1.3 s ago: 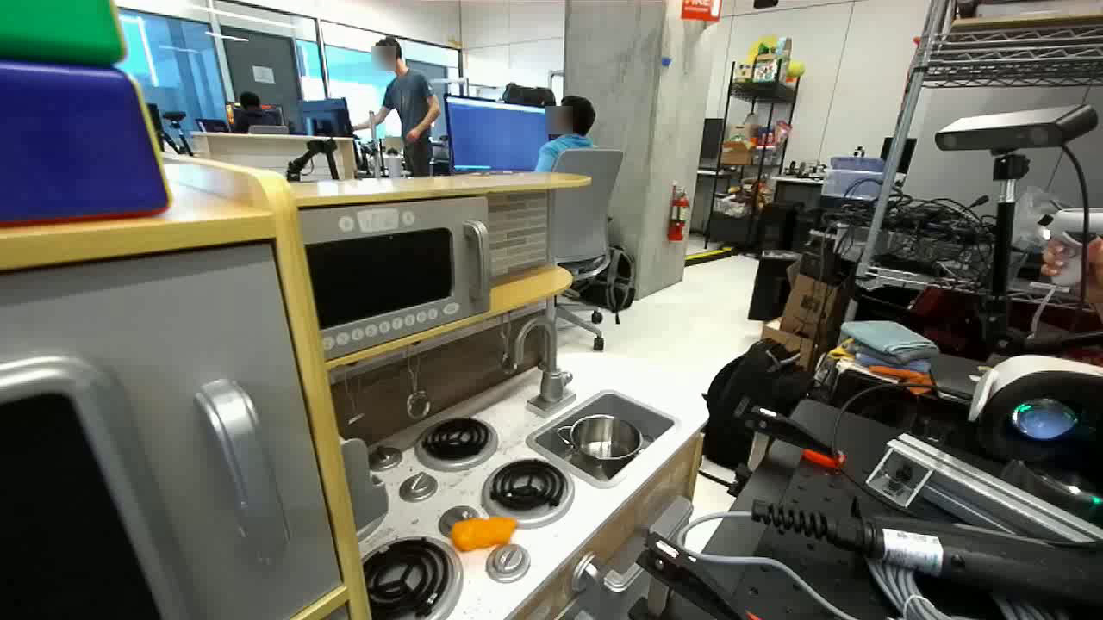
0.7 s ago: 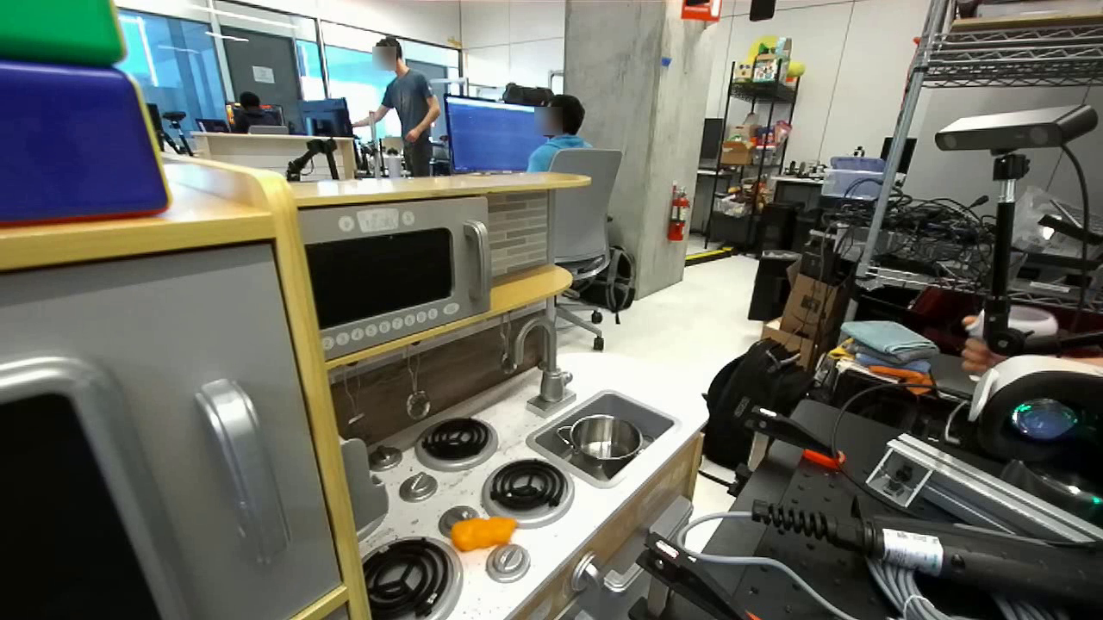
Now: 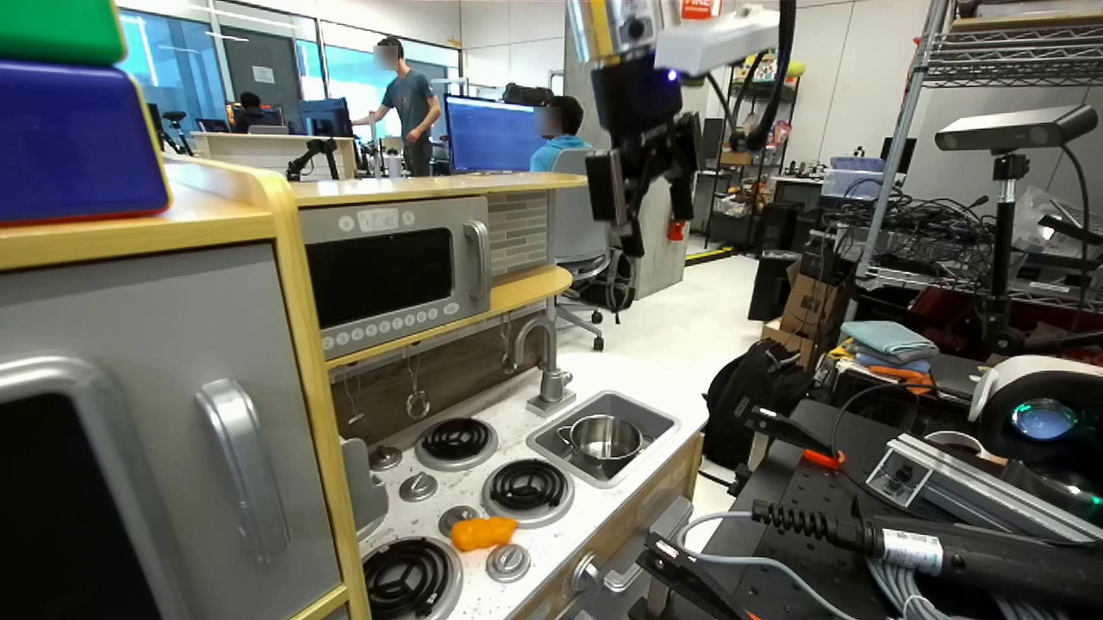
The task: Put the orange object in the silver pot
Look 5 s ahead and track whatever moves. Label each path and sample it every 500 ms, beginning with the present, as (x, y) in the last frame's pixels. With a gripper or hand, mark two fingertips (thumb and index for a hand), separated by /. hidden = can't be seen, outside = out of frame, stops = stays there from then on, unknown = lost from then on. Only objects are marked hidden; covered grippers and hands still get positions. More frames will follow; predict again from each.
human hand: outside outside (1088, 267)/(1070, 278) (1084, 307)/(1065, 313) outside (1022, 276)/(1005, 297) (1008, 279)/(982, 299) (976, 280)/(961, 296) (1032, 243)/(1004, 273) outside outside
gripper: (683, 218)/(638, 252) (664, 286)/(625, 333) (665, 285)/(627, 332) (621, 336)/(573, 379) (593, 406)/(543, 459) (577, 427)/(527, 480) (551, 396)/(517, 445) (515, 412)/(493, 456) (487, 449)/(480, 497) (496, 456)/(493, 505) (492, 514)/(498, 568)

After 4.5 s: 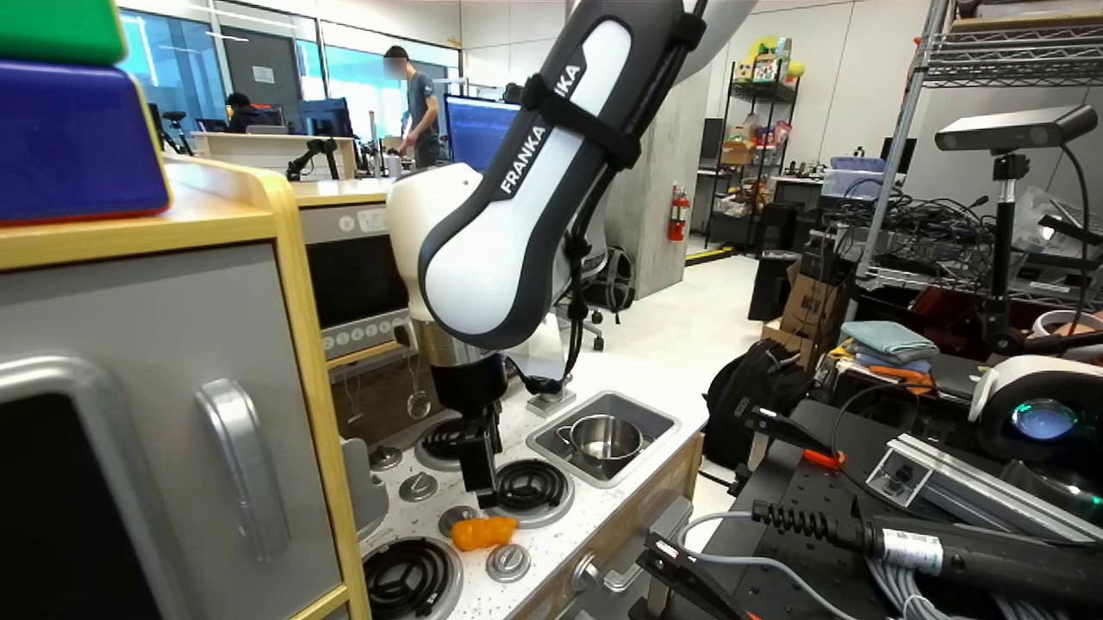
orange toy drumstick: (483, 534) (483, 534) (483, 538) (482, 542) (481, 541) (523, 496) (565, 451) (599, 418) (604, 434) (607, 447) (600, 452)
gripper: (495, 452)/(492, 501) (494, 513)/(500, 566) (469, 518)/(479, 574) (482, 519)/(490, 560) (484, 529)/(488, 553) (497, 480)/(497, 500) (563, 415)/(558, 431) (608, 414)/(598, 427) (624, 423)/(612, 436) (616, 432)/(596, 451) (593, 415)/(563, 441)

